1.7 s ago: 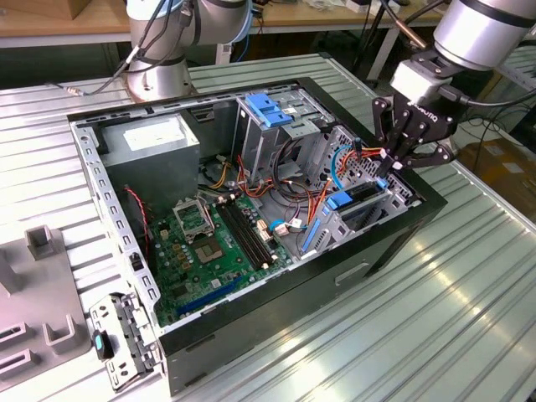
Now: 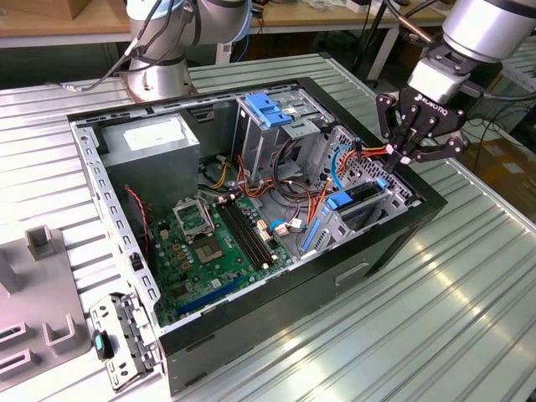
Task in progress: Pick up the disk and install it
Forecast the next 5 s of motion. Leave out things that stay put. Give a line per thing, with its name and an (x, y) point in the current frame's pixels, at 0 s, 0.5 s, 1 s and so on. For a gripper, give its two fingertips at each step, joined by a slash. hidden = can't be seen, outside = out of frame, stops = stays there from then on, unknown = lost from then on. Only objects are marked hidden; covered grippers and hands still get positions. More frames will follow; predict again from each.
gripper: (391, 167)/(391, 167) (392, 166)/(392, 166) (394, 163)/(395, 163) (396, 158)/(397, 158) (395, 153)/(395, 154) (392, 148)/(392, 149) stops

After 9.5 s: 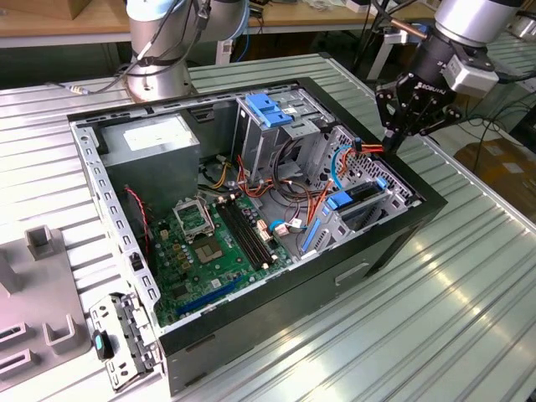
black SATA power cable connector: (388, 150) (384, 151) (382, 152) (381, 152) (381, 152) (380, 152) (379, 153) (378, 153) (378, 153) (375, 154) (374, 155)
gripper: (388, 146)/(392, 147) (384, 147)/(388, 148) (382, 148)/(386, 149) (382, 148)/(386, 149) (381, 148)/(386, 149) (381, 148)/(385, 150) (380, 149)/(384, 150) (379, 149)/(383, 151) (379, 149)/(383, 151) (376, 150)/(380, 152) (375, 151)/(379, 153)

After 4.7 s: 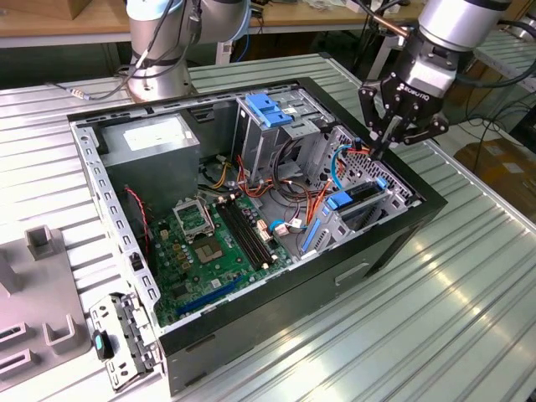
black SATA power cable connector: (374, 155) (373, 155) (372, 155) (371, 156) (369, 157) (368, 158) (367, 159) (366, 160) (365, 161) (364, 163) (365, 167)
gripper: (375, 151)/(379, 153) (374, 151)/(378, 153) (374, 151)/(378, 154) (371, 152)/(375, 155) (371, 153)/(375, 155) (371, 153)/(374, 156) (369, 154)/(373, 157) (368, 156)/(371, 158) (367, 157)/(370, 160) (366, 159)/(369, 162) (369, 164)/(372, 167)

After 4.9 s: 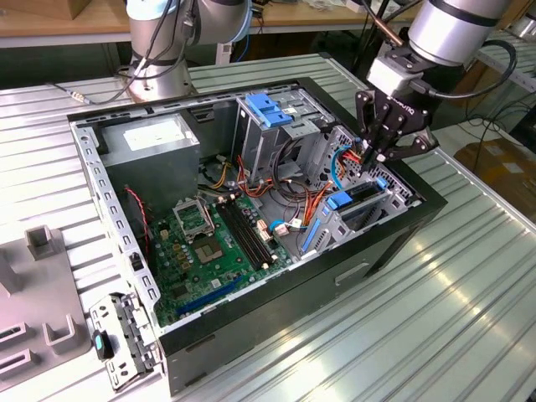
black SATA power cable connector: (365, 167) (365, 170) (364, 172) (363, 175) (364, 177) (365, 179) stops
gripper: (368, 163)/(372, 166) (368, 166)/(371, 169) (367, 167)/(370, 170) (365, 170)/(369, 173) (367, 173)/(371, 176) (367, 175)/(370, 178) stops

